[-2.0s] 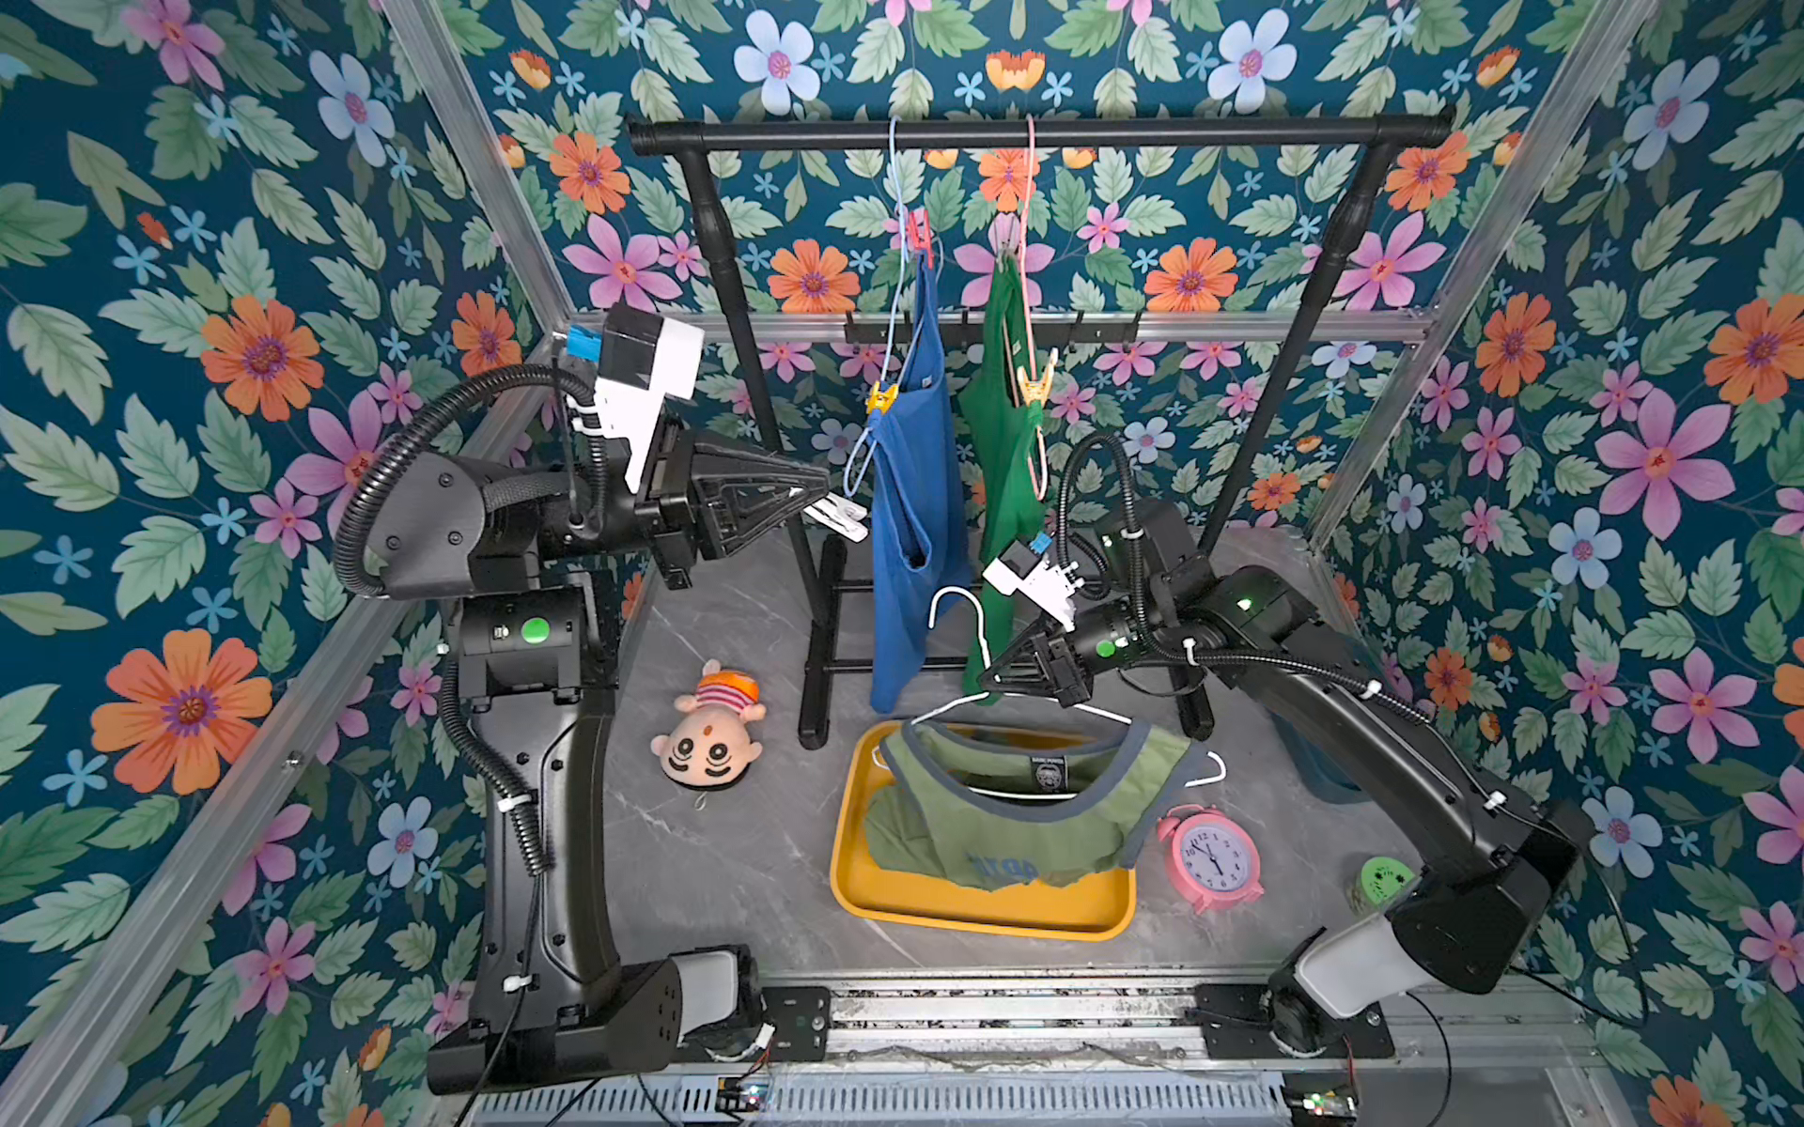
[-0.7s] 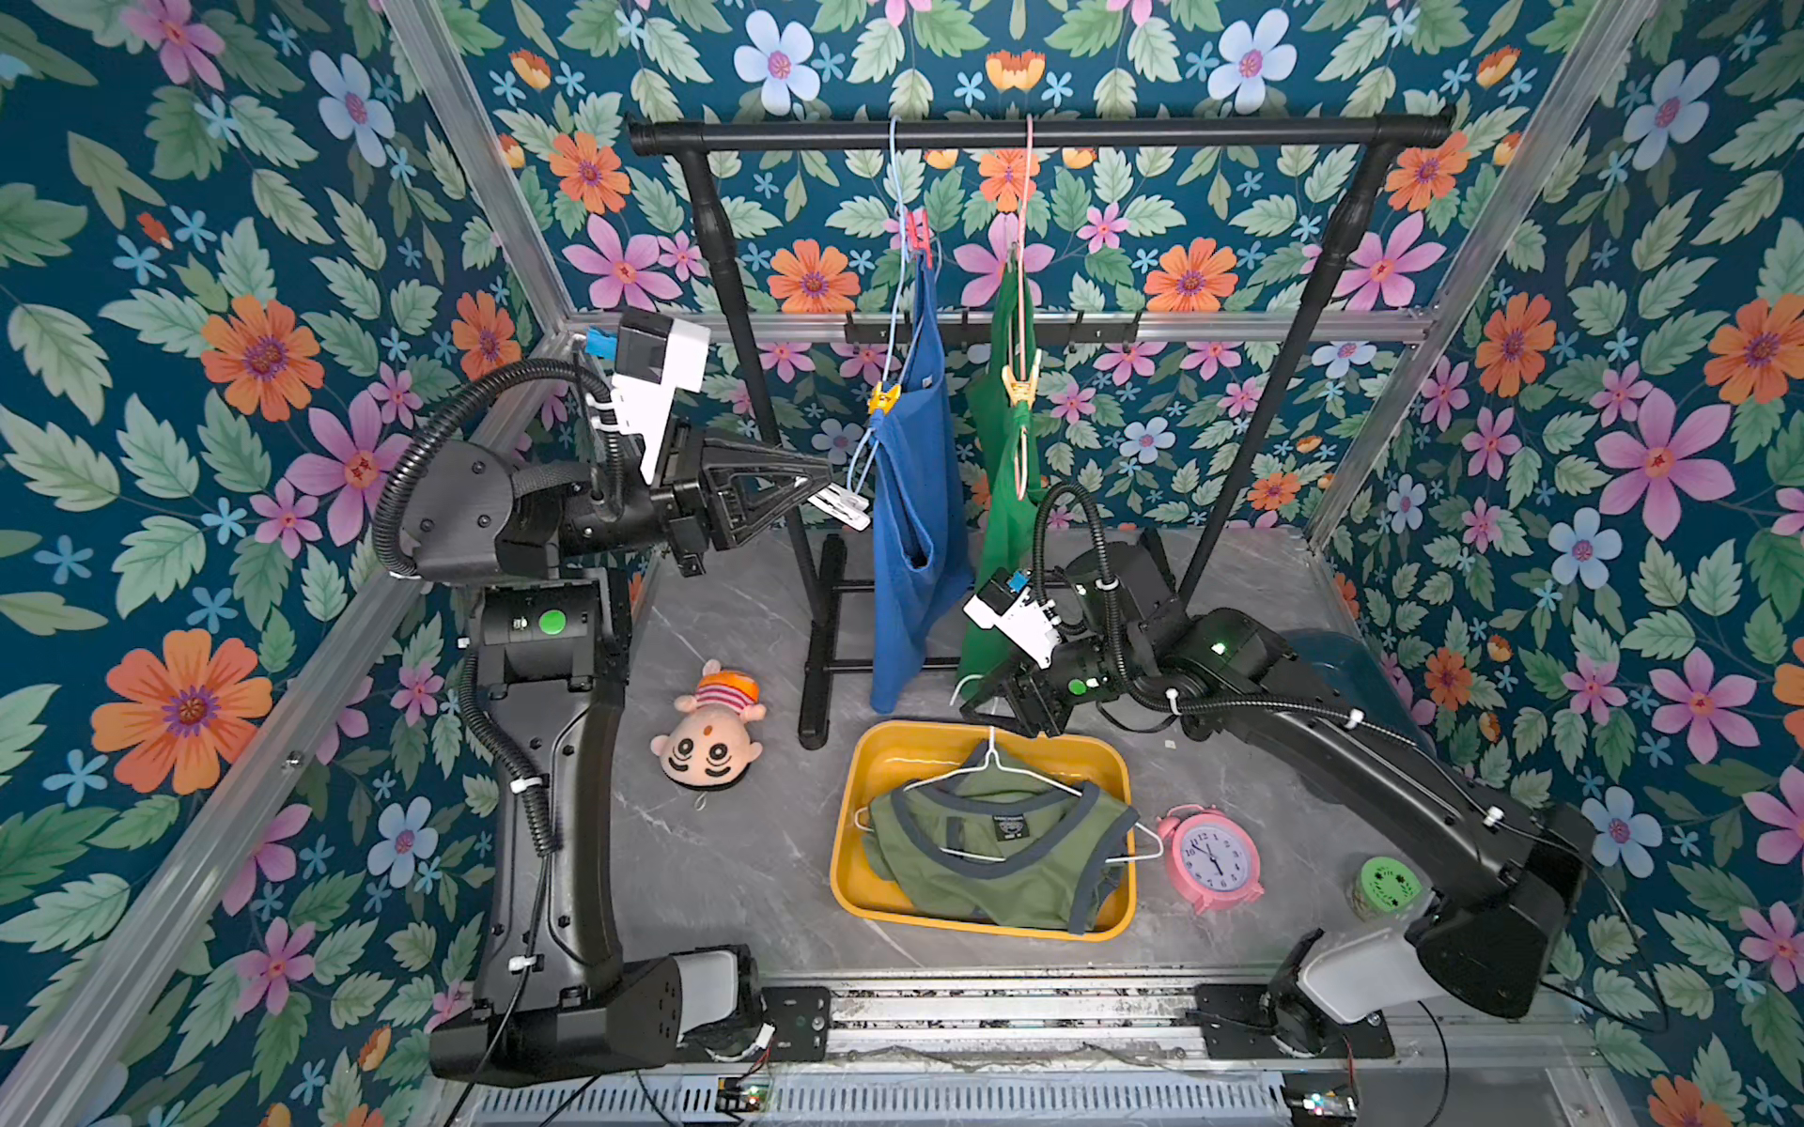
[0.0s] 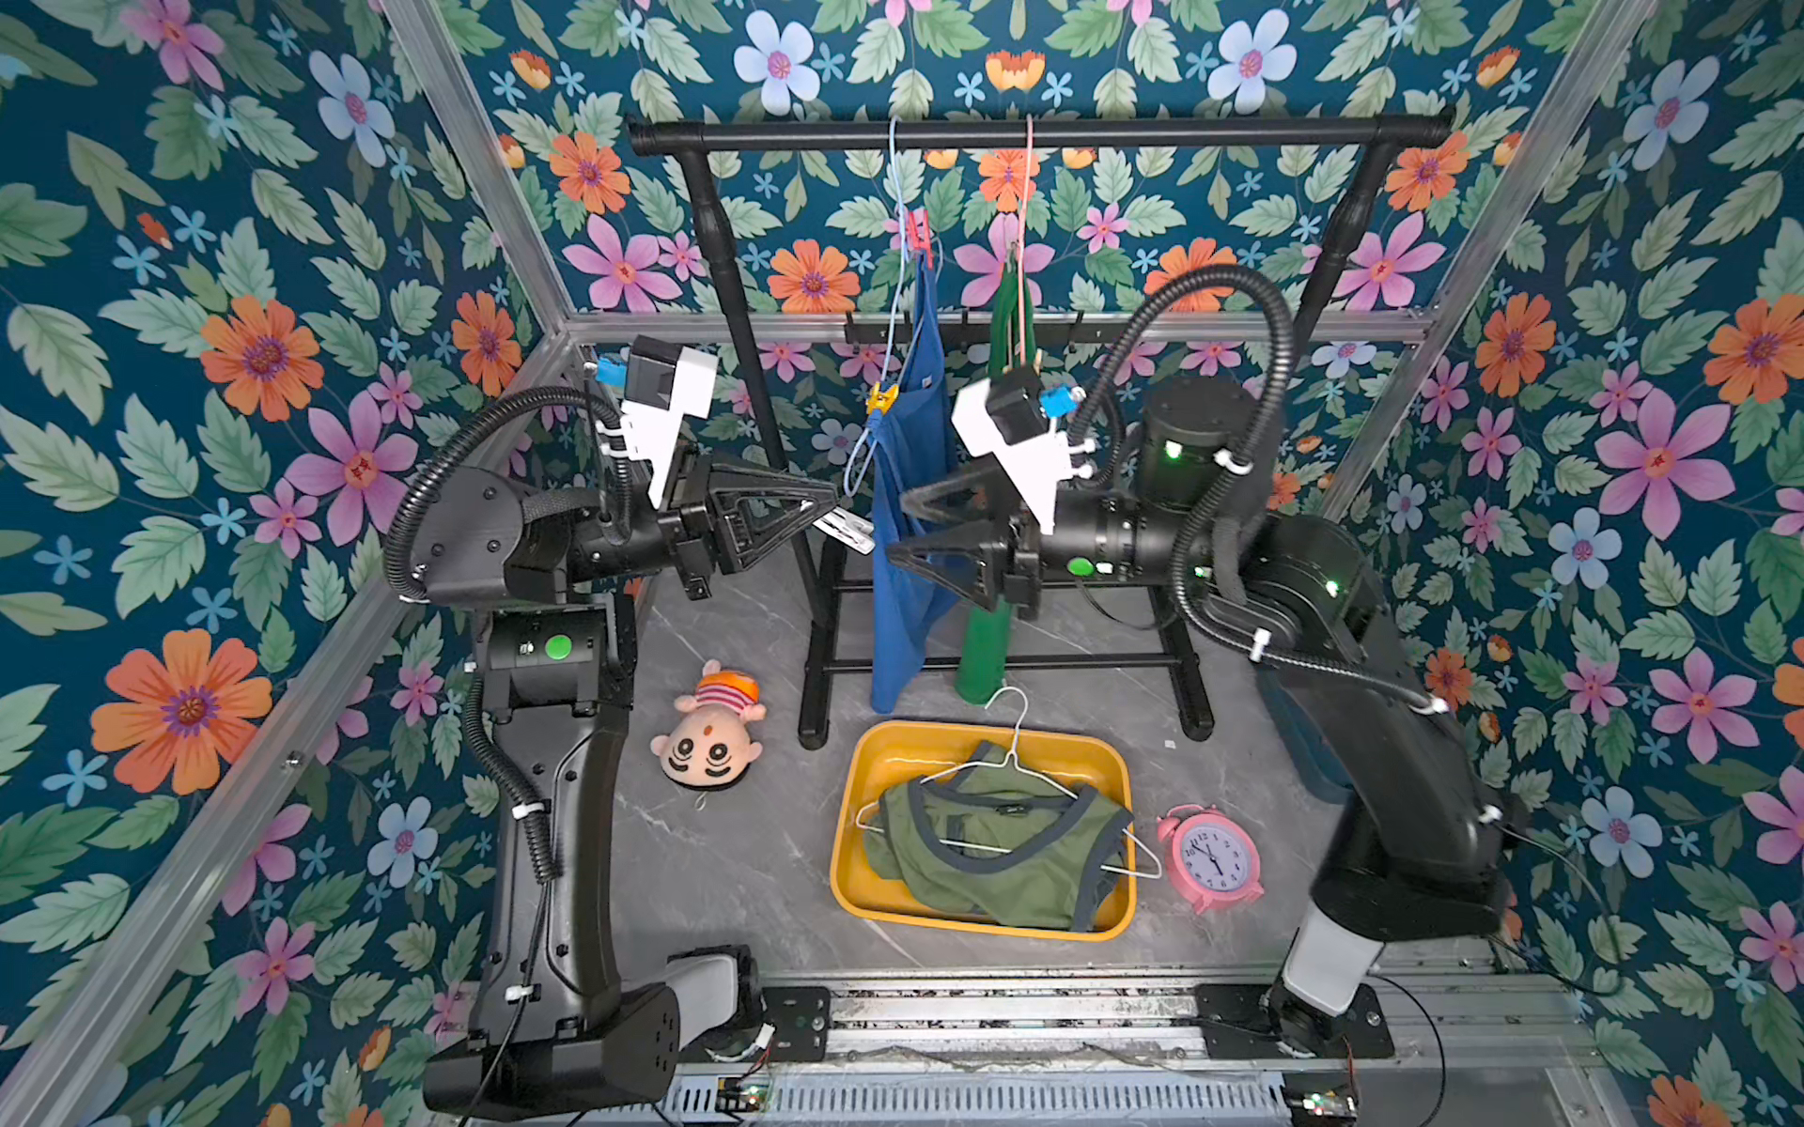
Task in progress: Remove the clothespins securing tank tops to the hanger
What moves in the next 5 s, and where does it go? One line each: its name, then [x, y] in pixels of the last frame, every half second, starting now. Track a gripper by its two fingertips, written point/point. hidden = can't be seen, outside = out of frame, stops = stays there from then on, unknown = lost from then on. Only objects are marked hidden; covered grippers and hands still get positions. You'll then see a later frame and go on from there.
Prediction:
white clothespin: [846, 527] [848, 541] [848, 549] [848, 549] [848, 549] [857, 558] [1065, 609] hidden hidden hidden [1311, 718]
robot's left gripper: [826, 478]/[826, 481] [833, 495]/[833, 498] [837, 508]/[837, 511] [839, 509]/[839, 514] [838, 495]/[838, 522] [823, 453]/[827, 514] [805, 434]/[816, 487] [807, 444]/[817, 488] [810, 464]/[822, 507] [815, 475]/[824, 518] [815, 479]/[826, 522]
robot's right gripper: [898, 557]/[910, 512] [864, 574]/[873, 528] [852, 576]/[855, 538] [841, 567]/[842, 546] [841, 566]/[842, 550] [862, 581]/[864, 566] [1055, 631]/[1061, 620] [1250, 647]/[1261, 649] [1317, 669]/[1327, 677] [1319, 696]/[1328, 703] [1305, 709]/[1325, 725]

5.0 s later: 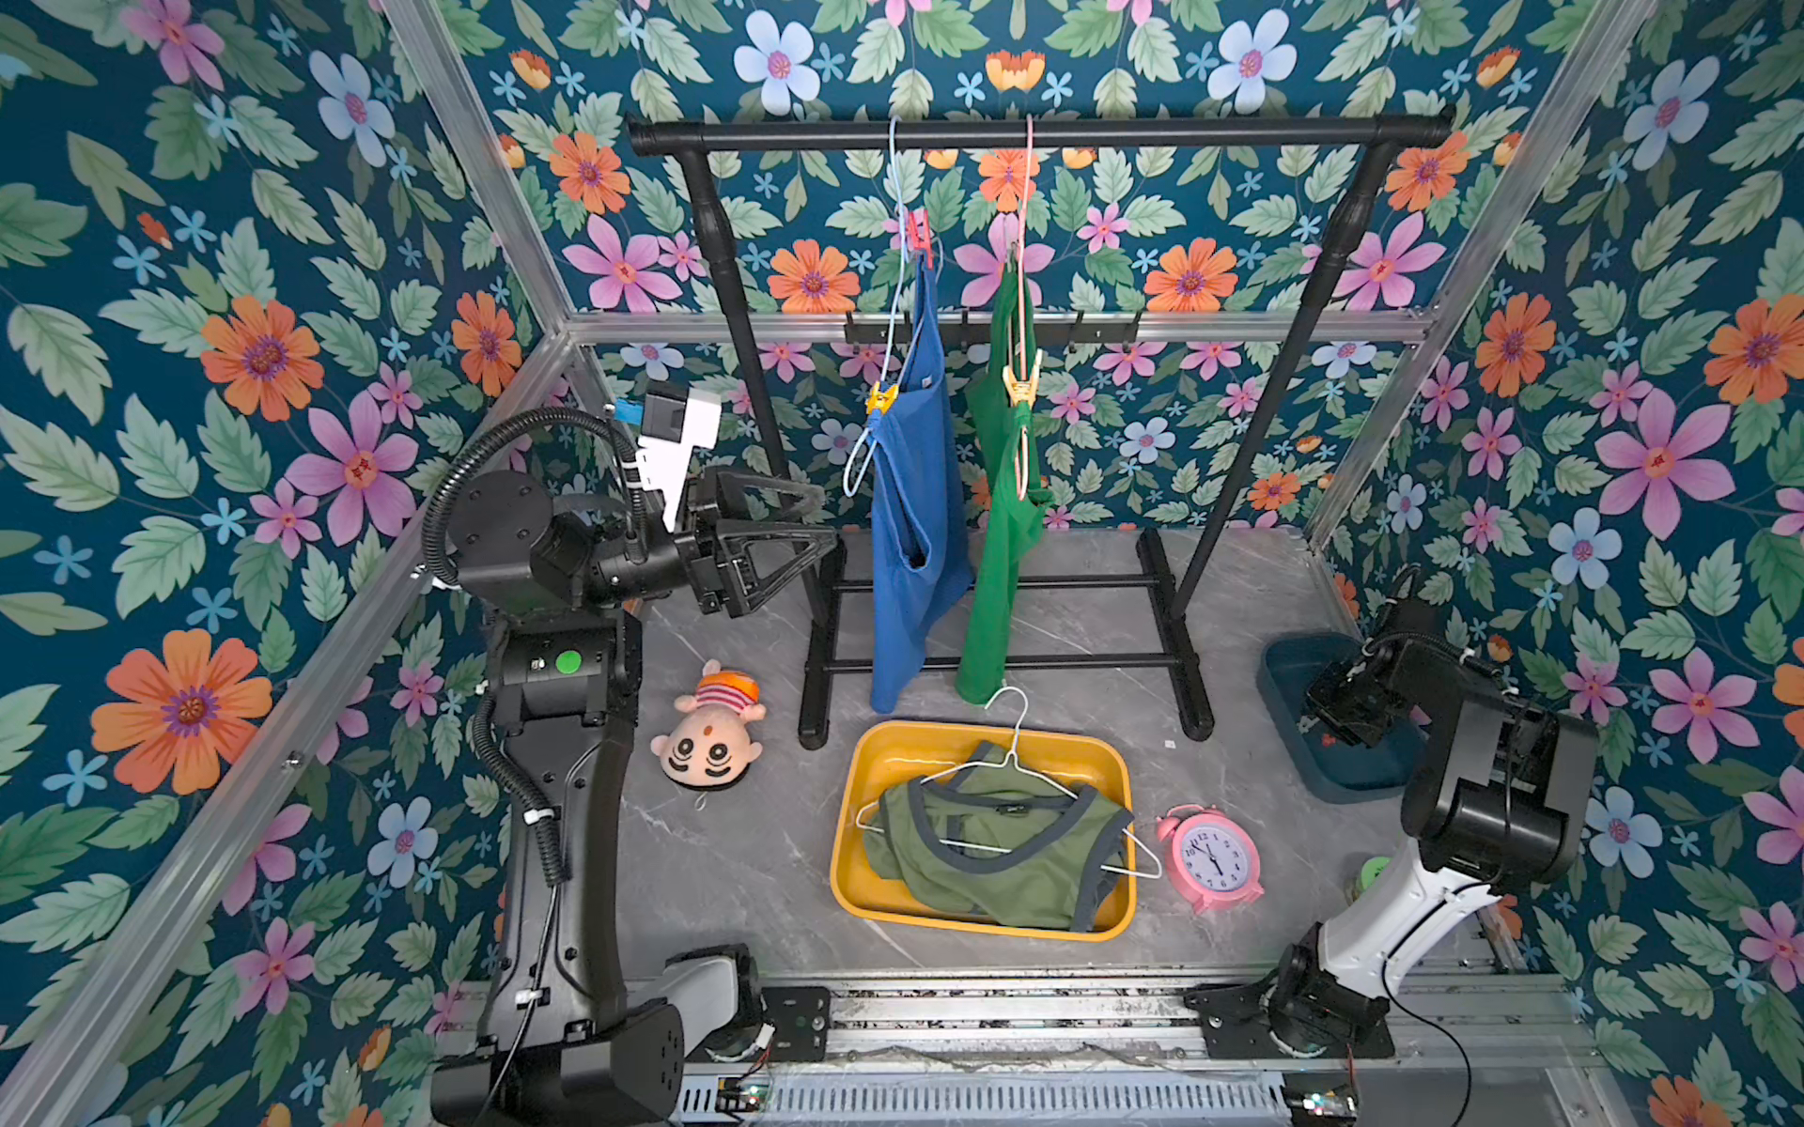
olive tank top: [995, 845] [995, 845] [995, 845] [995, 845] [995, 851] [995, 853] [995, 845] [997, 824] [994, 809] stops
white wire hanger: [1006, 806] [1006, 806] [1006, 806] [1006, 806] [1003, 813] [999, 822] [1003, 805] [1018, 768] [1017, 747] [995, 737] [984, 733]
robot's left gripper: [815, 479]/[826, 522] [816, 481]/[826, 519] [818, 486]/[826, 527] [820, 487]/[826, 522] [822, 492]/[827, 522] [822, 493]/[827, 523] [821, 497]/[828, 526] [805, 504]/[832, 532] [828, 618]/[876, 660] [830, 637]/[881, 680] [841, 641]/[891, 681]
robot's right gripper: [1305, 709]/[1325, 725] [1234, 605]/[1248, 611] [1045, 729]/[1054, 729] [1015, 751]/[1025, 749] [999, 767]/[1005, 765] [993, 774]/[998, 772] [993, 768]/[993, 768] [1017, 725]/[1017, 724] [1014, 706]/[1014, 705] [980, 695]/[981, 694] [969, 692]/[970, 691]

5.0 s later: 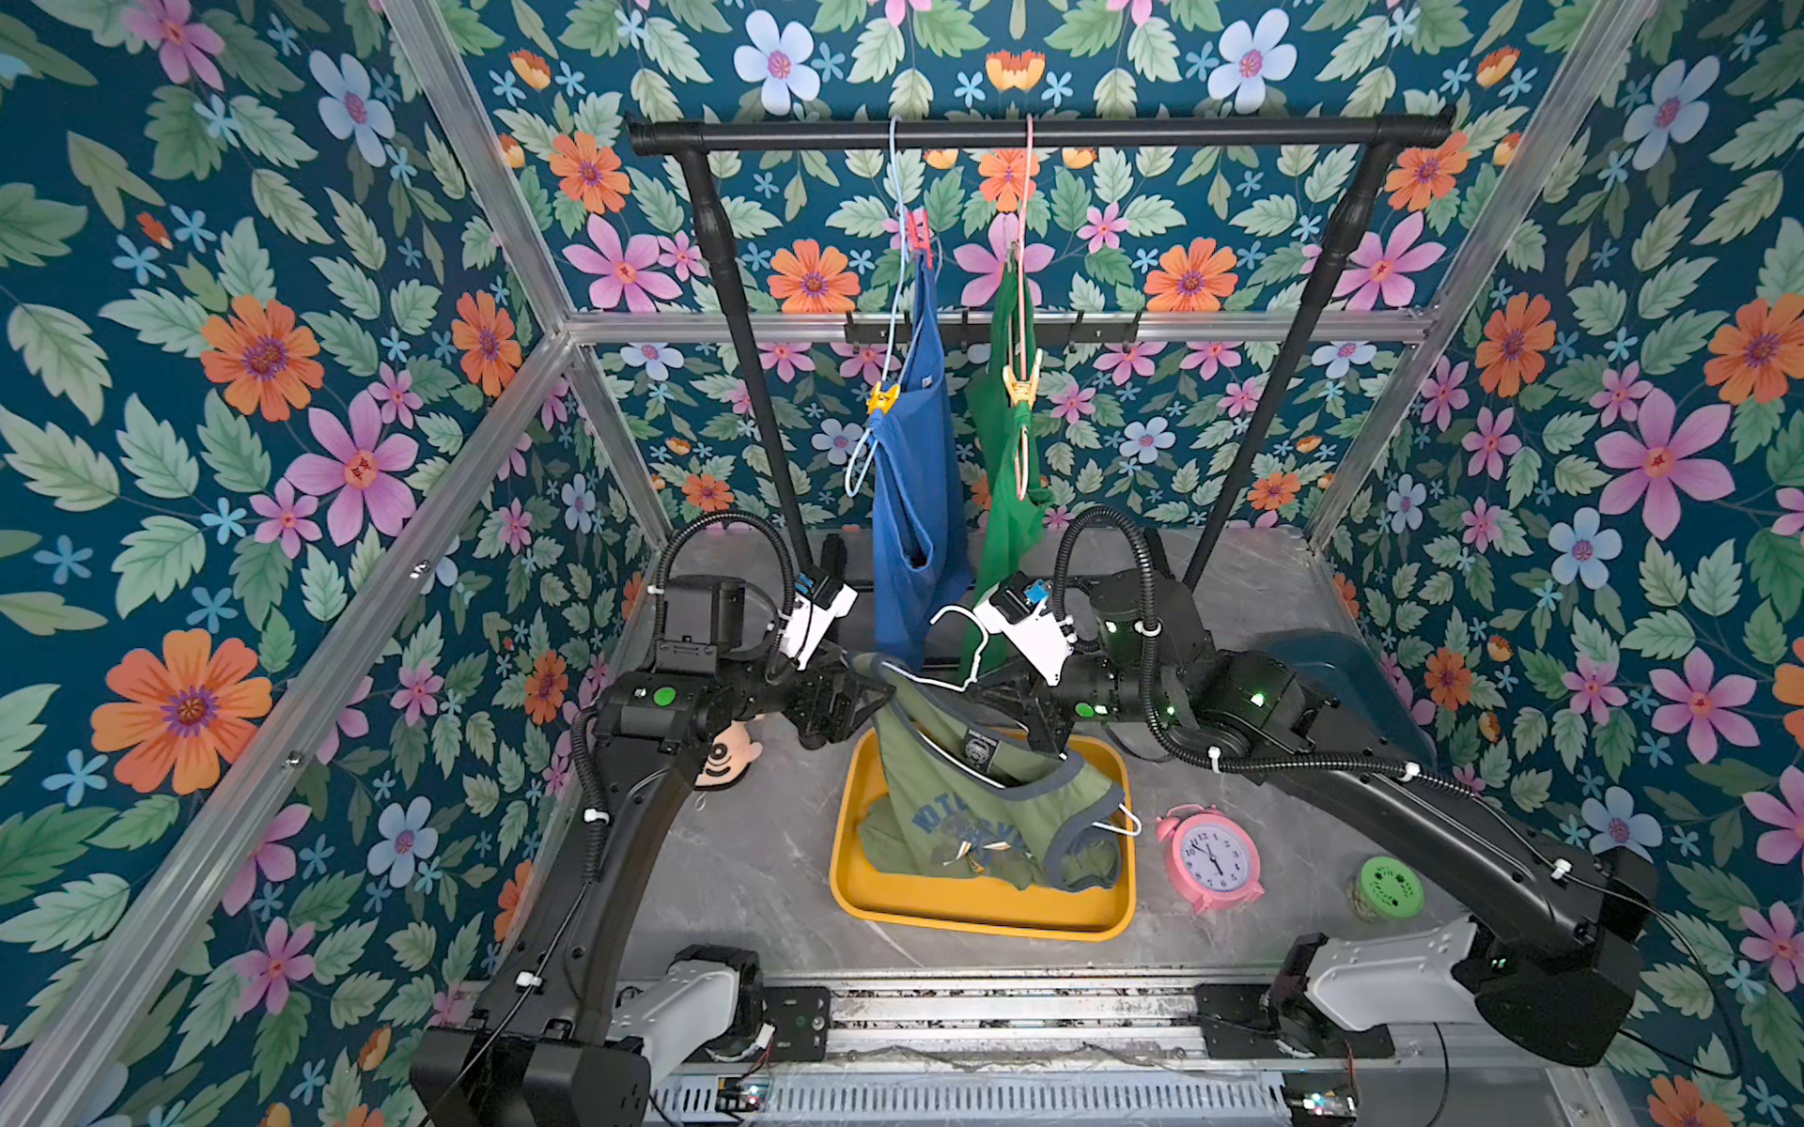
olive tank top: [984, 800] [981, 806] [984, 811] [984, 809] [980, 807] [980, 808] [988, 815] [992, 833] [1001, 844] stops
white wire hanger: [984, 733] [981, 741] [1001, 764] [1007, 753] [1003, 743] [1005, 752] [1009, 764] [966, 744] [949, 680] [1033, 696] [1104, 633]
robot's left gripper: [841, 641]/[891, 681] [837, 638]/[885, 670] [843, 641]/[860, 651] [829, 625]/[874, 653] [843, 654]/[886, 684] [844, 657]/[869, 671] [850, 661]/[856, 664] [781, 638]/[830, 654] [683, 597]/[755, 602] [639, 522]/[725, 528] [653, 505]/[737, 514]
robot's right gripper: [969, 692]/[970, 691] [965, 706]/[965, 705] [988, 732]/[988, 731] [998, 729]/[999, 728] [987, 711]/[988, 710] [990, 718]/[991, 717] [1002, 730]/[1002, 729] [970, 721]/[970, 720] [956, 650]/[956, 649] [1014, 666]/[1015, 665] [1120, 666]/[1120, 665]

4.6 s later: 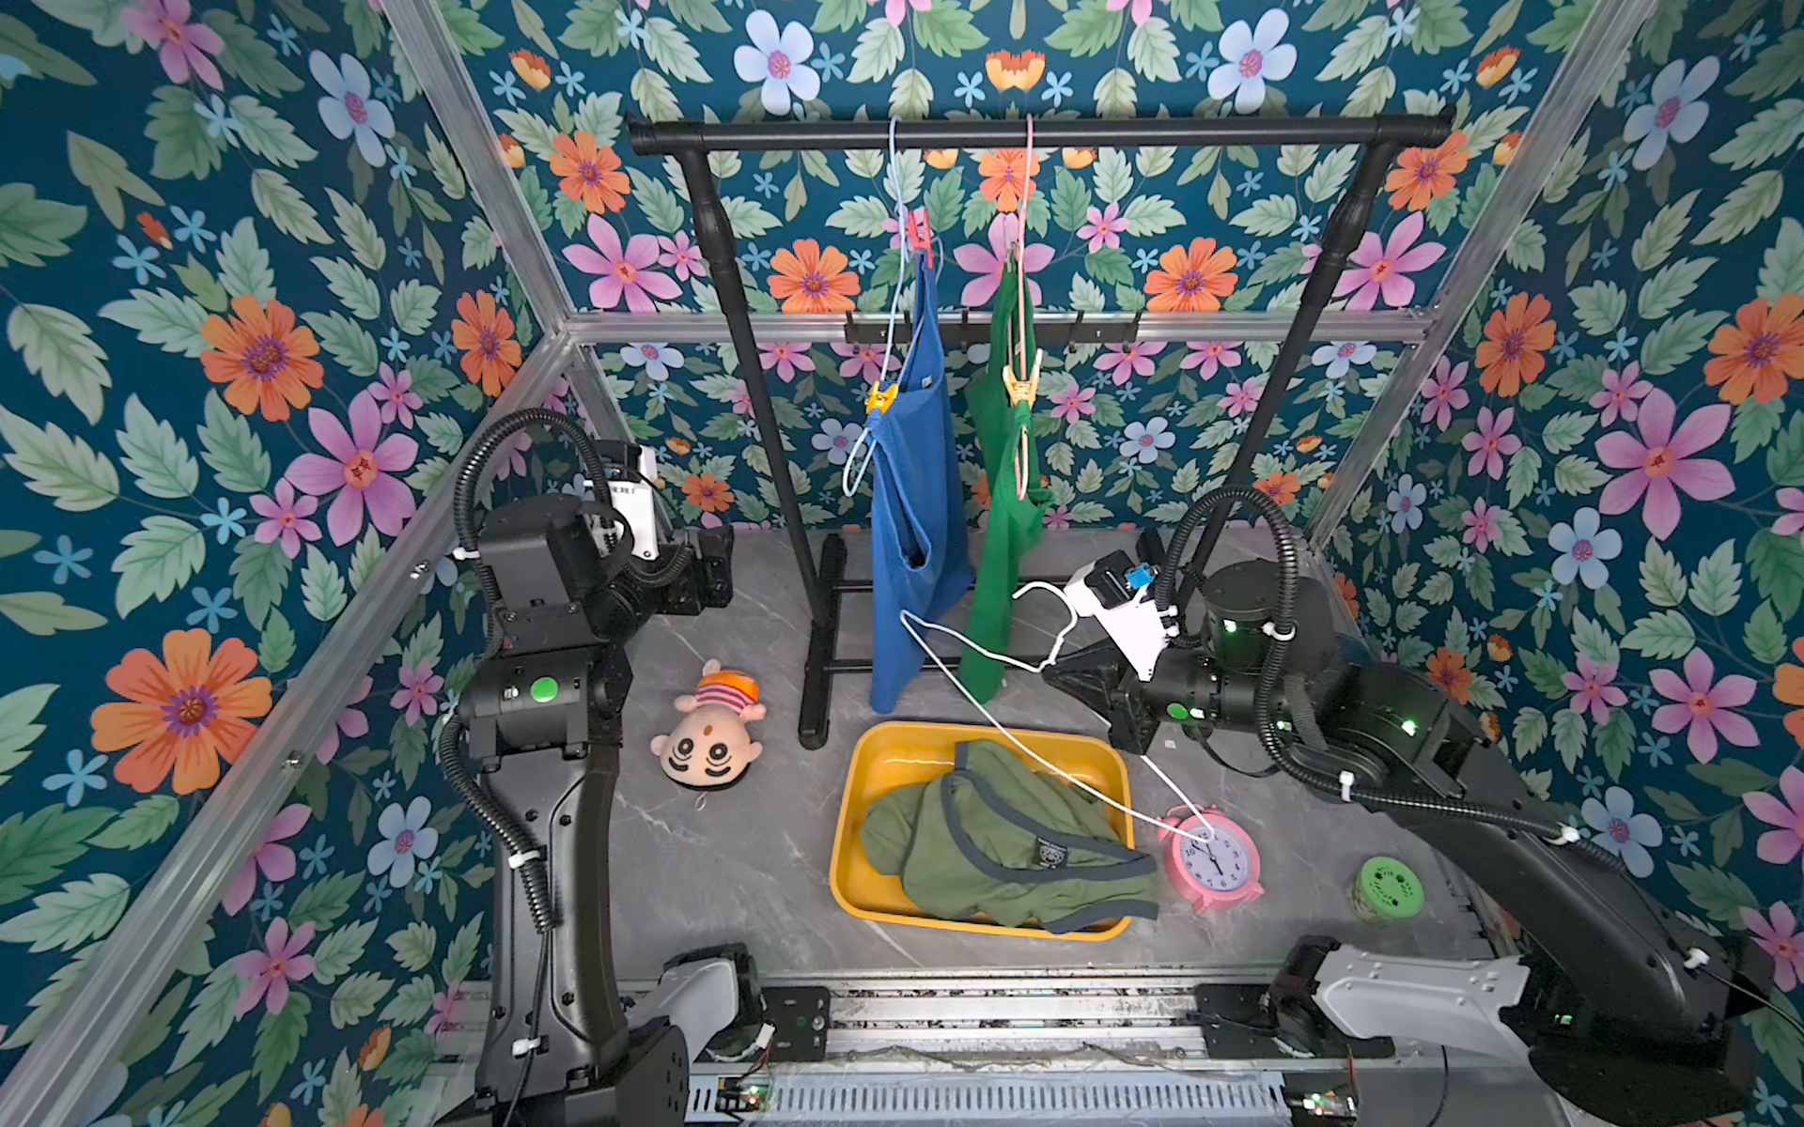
white wire hanger: [1054, 704] [1117, 615] [1180, 525] [1181, 440] [1197, 627] [1113, 737] [1030, 715] [1012, 700] [1012, 690] [995, 682] [989, 679]
robot's left gripper: [641, 513]/[728, 520] [654, 505]/[738, 514] [671, 510]/[751, 520] [704, 522]/[776, 533] [823, 509]/[876, 559] [906, 547]/[937, 616] [925, 582]/[942, 654] [931, 611]/[935, 641] stops
robot's right gripper: [1039, 673]/[1040, 672] [1140, 659]/[1141, 658] [1161, 500]/[1162, 499] [1178, 385]/[1180, 384] [1209, 546]/[1210, 546] [1110, 727]/[1111, 726] [1004, 662]/[1005, 661] [989, 652]/[989, 651] [985, 645]/[986, 644] [973, 643]/[973, 642] [967, 638]/[967, 637]

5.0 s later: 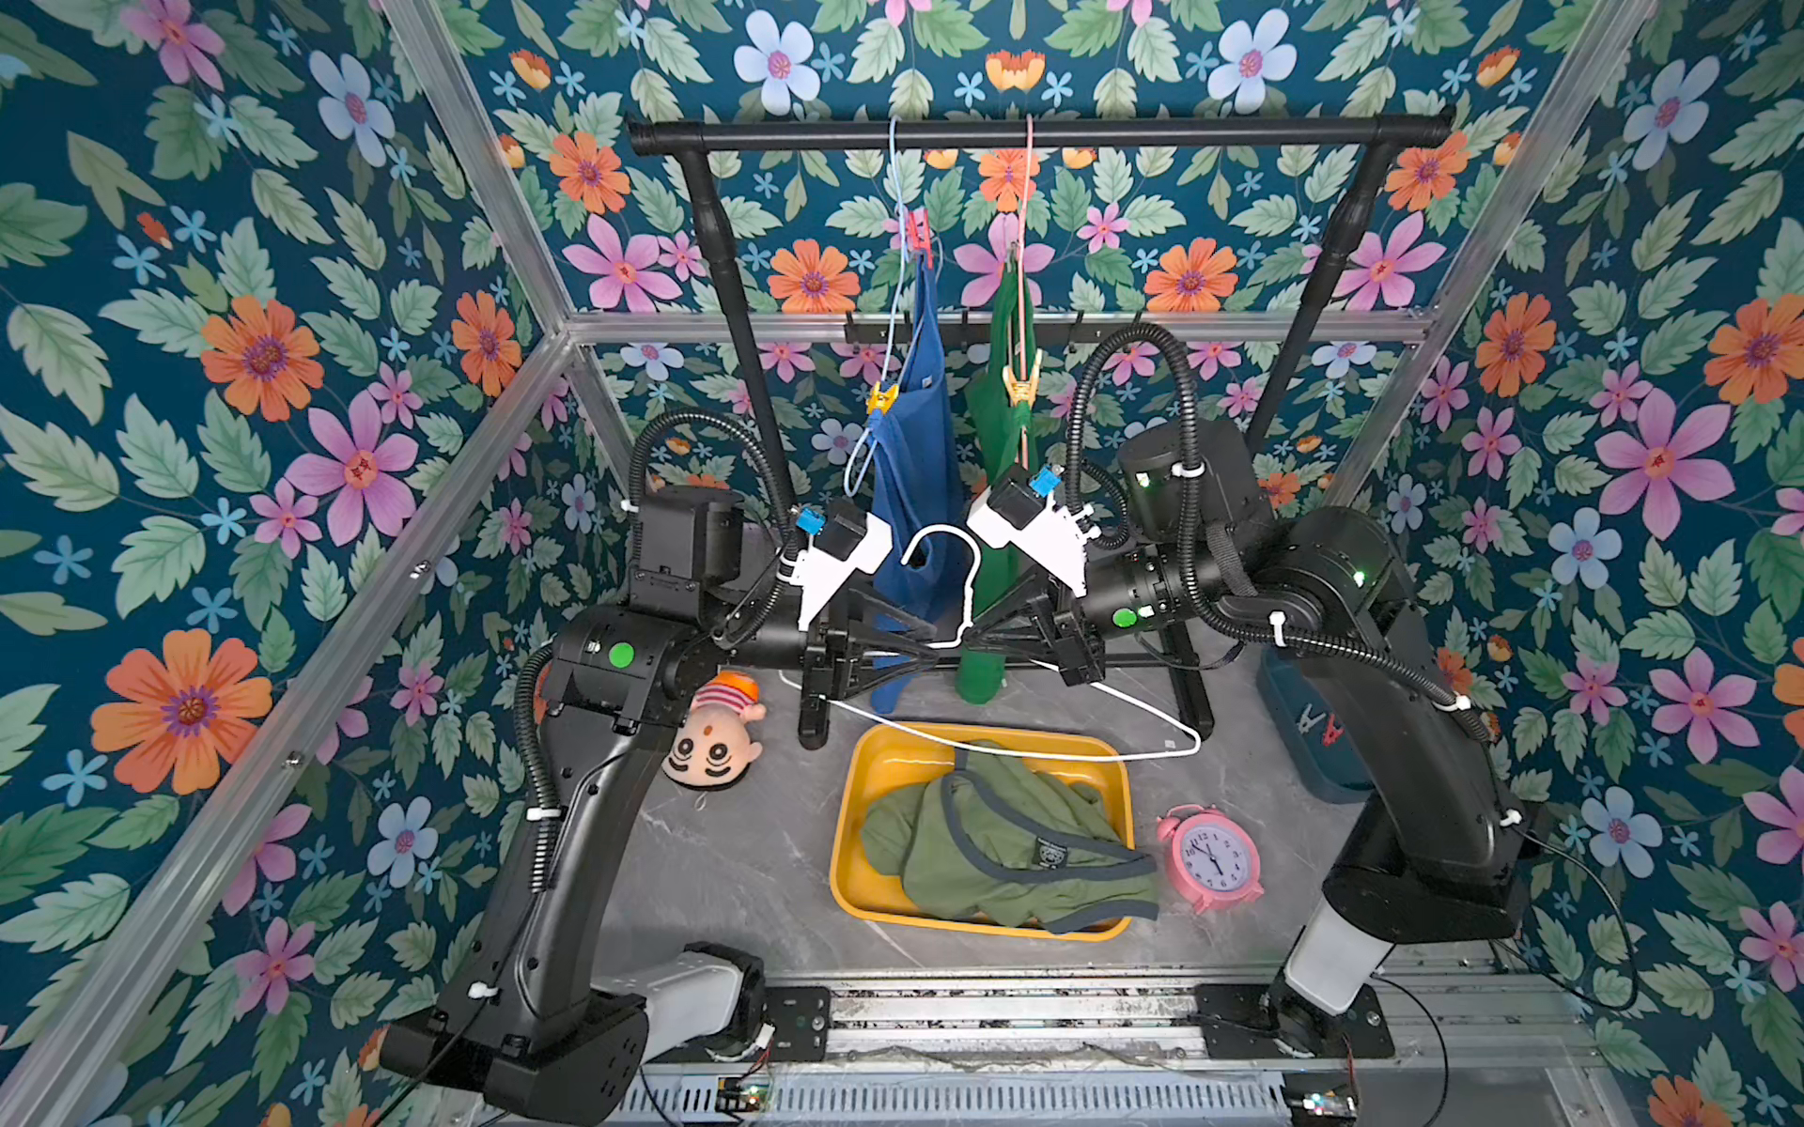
white wire hanger: [989, 679] [979, 674] [969, 669] [960, 668] [952, 668] [944, 668] [944, 668] [942, 656] [942, 653] stops
robot's left gripper: [932, 621]/[934, 646] [935, 634]/[935, 636] [929, 628]/[929, 630] [919, 621]/[919, 623] [909, 615]/[909, 617] [903, 626]/[904, 629] [902, 620]/[903, 623] [901, 618]/[902, 620] [898, 617]/[899, 619] [902, 608]/[902, 610] [899, 580]/[907, 621]
robot's right gripper: [967, 638]/[967, 637] [962, 630]/[962, 629] [1066, 572]/[1075, 553] [1146, 652]/[1146, 635] [1162, 691]/[1166, 674] [1172, 669]/[1180, 653] [1169, 693]/[1171, 679] [1185, 702]/[1188, 680] [1178, 696]/[1183, 677] [1173, 708]/[1173, 703] [1172, 707]/[1172, 705]

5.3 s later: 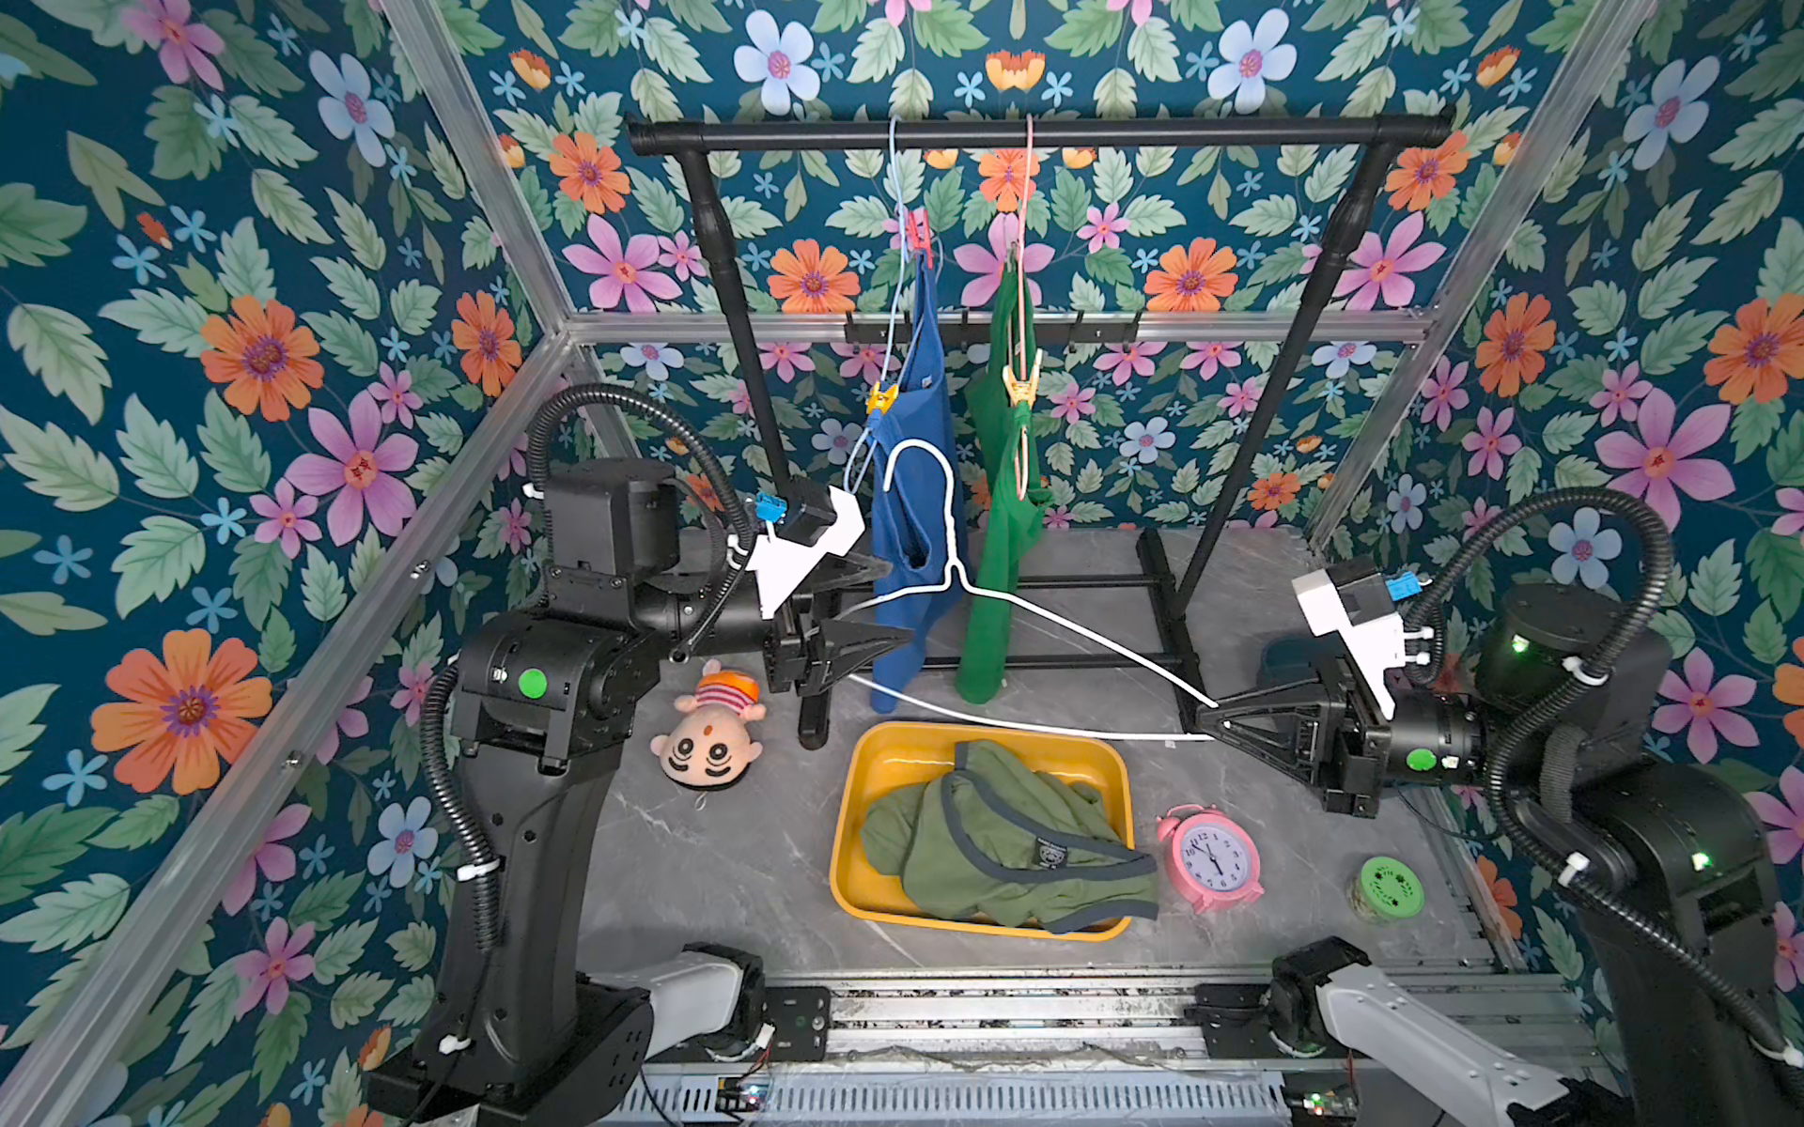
white wire hanger: [978, 637] [1094, 611] [1164, 517] [1217, 430] [1200, 366] [1182, 302] [1181, 281] [1189, 290] [1197, 298] stops
robot's left gripper: [890, 559]/[908, 624] [856, 529]/[889, 602] [859, 524]/[892, 595] [864, 532]/[899, 596] [873, 518]/[907, 577] [880, 515]/[913, 572] [879, 519]/[912, 576] stops
robot's right gripper: [1198, 714]/[1198, 712] [1281, 727]/[1281, 726] [1366, 743]/[1367, 742] [1323, 551]/[1325, 550] [1306, 433]/[1308, 432] [1251, 395]/[1253, 394] [1258, 451]/[1259, 450] [1246, 466]/[1315, 448] [1033, 499]/[1081, 461] [989, 453]/[1021, 440] [1047, 429]/[1053, 427]

